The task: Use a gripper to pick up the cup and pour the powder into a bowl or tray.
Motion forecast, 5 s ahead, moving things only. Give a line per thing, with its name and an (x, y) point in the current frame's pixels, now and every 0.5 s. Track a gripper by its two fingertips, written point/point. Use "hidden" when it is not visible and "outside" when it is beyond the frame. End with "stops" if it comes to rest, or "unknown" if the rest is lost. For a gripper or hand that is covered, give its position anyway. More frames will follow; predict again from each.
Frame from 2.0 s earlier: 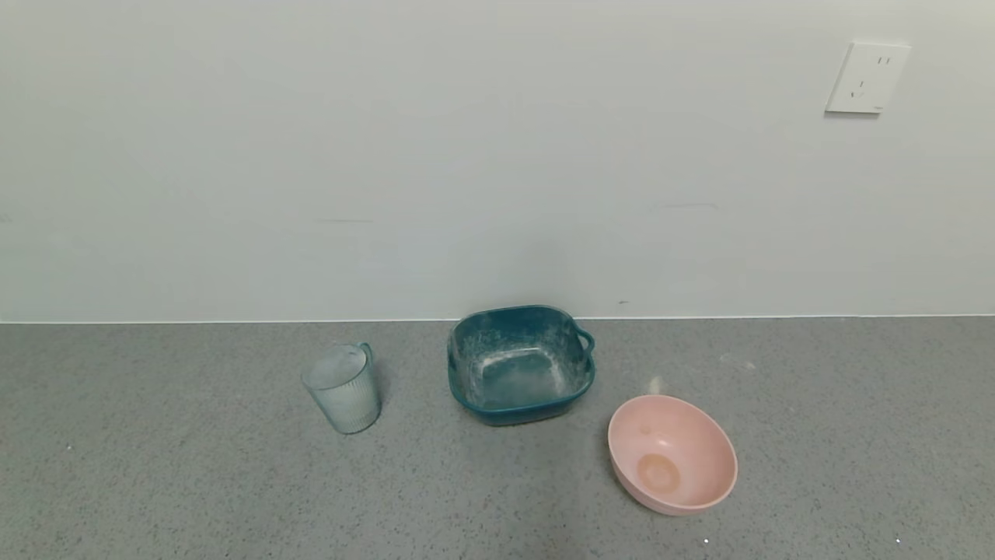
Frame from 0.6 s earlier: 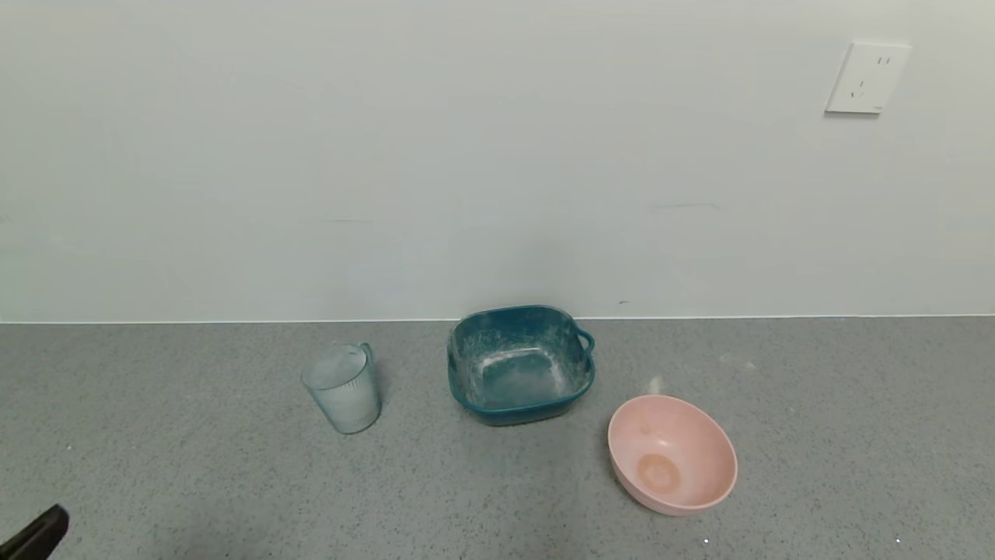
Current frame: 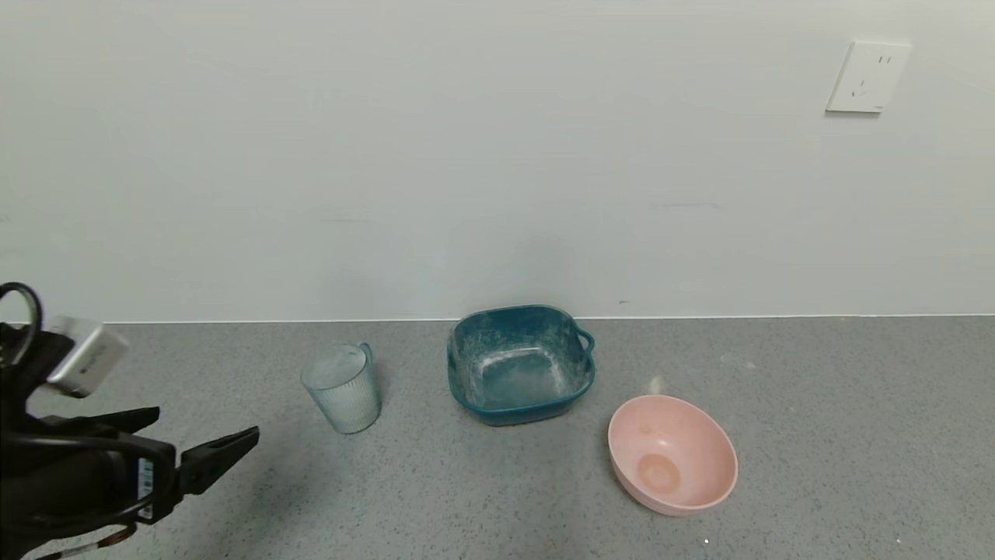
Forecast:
robot's left gripper: (153, 412)/(251, 428) (234, 434)/(312, 449) (275, 425)/(345, 439) (292, 419)/(359, 430) (304, 407)/(369, 415) (308, 397)/(371, 403) (313, 387)/(375, 390) (318, 389)/(379, 392) (320, 387)/(380, 390) (327, 385)/(374, 387) (328, 384)/(374, 387)

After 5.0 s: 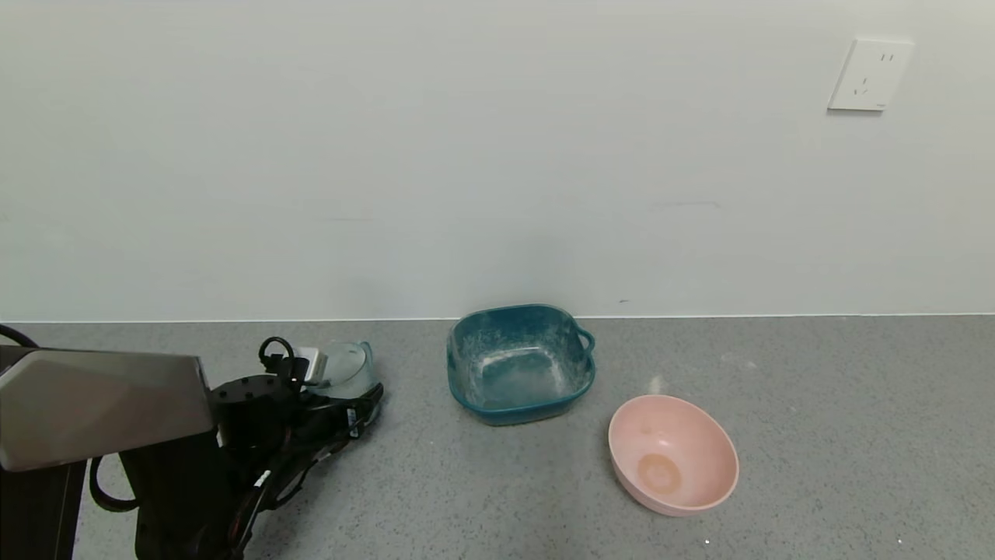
translucent glass cup: (344, 386) (341, 372) (344, 300) (382, 290) (421, 279) (452, 277) (468, 292) (474, 302) (471, 310) (468, 313) (465, 316)
robot's left gripper: (328, 384)/(374, 387) (323, 374)/(370, 377) (327, 303)/(378, 308) (354, 257)/(405, 275) (388, 248)/(433, 279) (415, 256)/(451, 295) (435, 266)/(459, 311) (446, 271)/(458, 319) (452, 276)/(454, 326) (458, 273)/(453, 323) (462, 273)/(452, 322)

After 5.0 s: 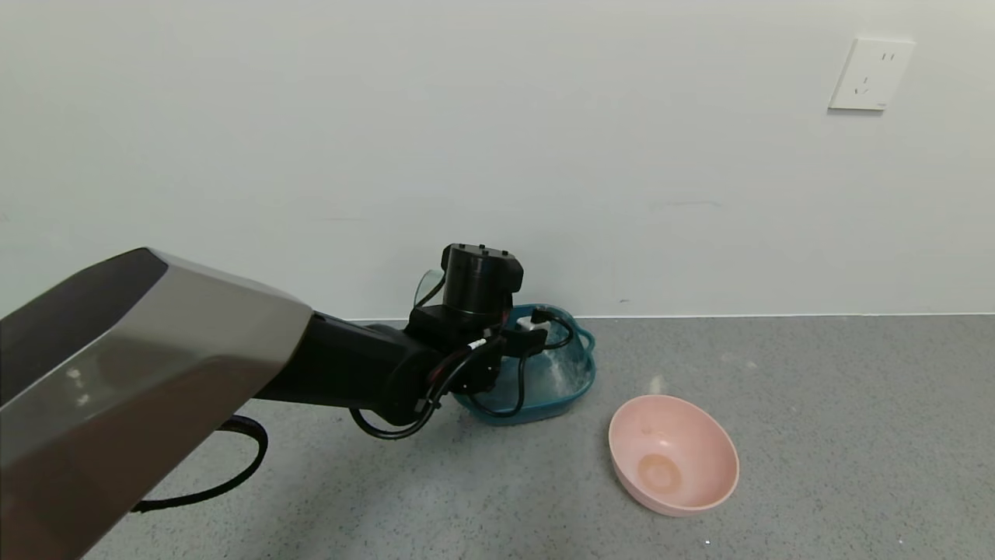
translucent glass cup: (465, 316) (467, 317) (469, 318) (469, 319) (468, 319) (464, 315) (450, 309) (433, 299) (416, 286) (389, 282) (351, 290)
robot's left gripper: (462, 273)/(452, 322) (470, 271)/(457, 319) (470, 274)/(456, 321) (468, 274)/(455, 321) (468, 274)/(454, 321) (463, 267)/(453, 315) (439, 266)/(440, 313) (417, 281)/(434, 330) (385, 255)/(416, 303) (346, 266)/(398, 298) (323, 284)/(380, 298)

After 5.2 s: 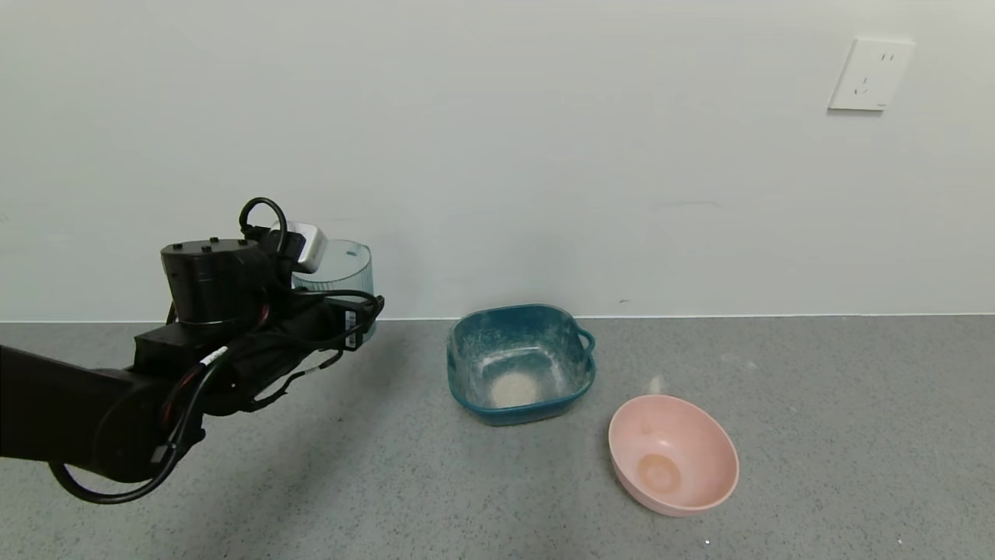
translucent glass cup: (336, 292) (339, 311) (342, 325) (344, 342) (346, 354) (349, 360) stops
robot's left gripper: (316, 290)/(373, 298) (318, 310)/(372, 312) (324, 327)/(374, 326) (326, 342)/(374, 338) (329, 359)/(376, 355) (332, 363)/(378, 359) (333, 366)/(379, 362) (328, 369)/(383, 364) (313, 371)/(375, 368) (254, 338)/(333, 337) (110, 301)/(226, 300)

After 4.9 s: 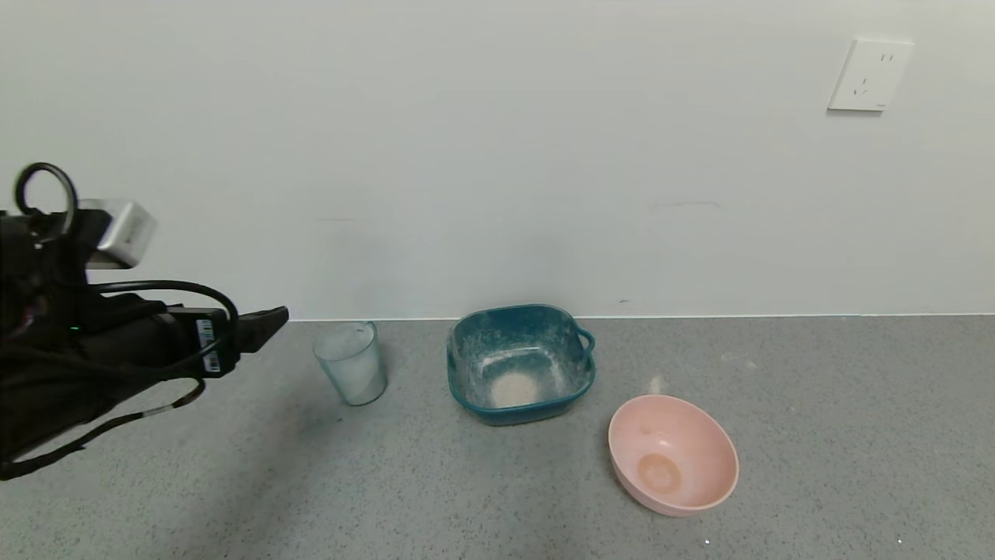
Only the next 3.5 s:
robot's left gripper: (156, 305)/(260, 305) outside/(77, 340) outside outside outside outside outside outside

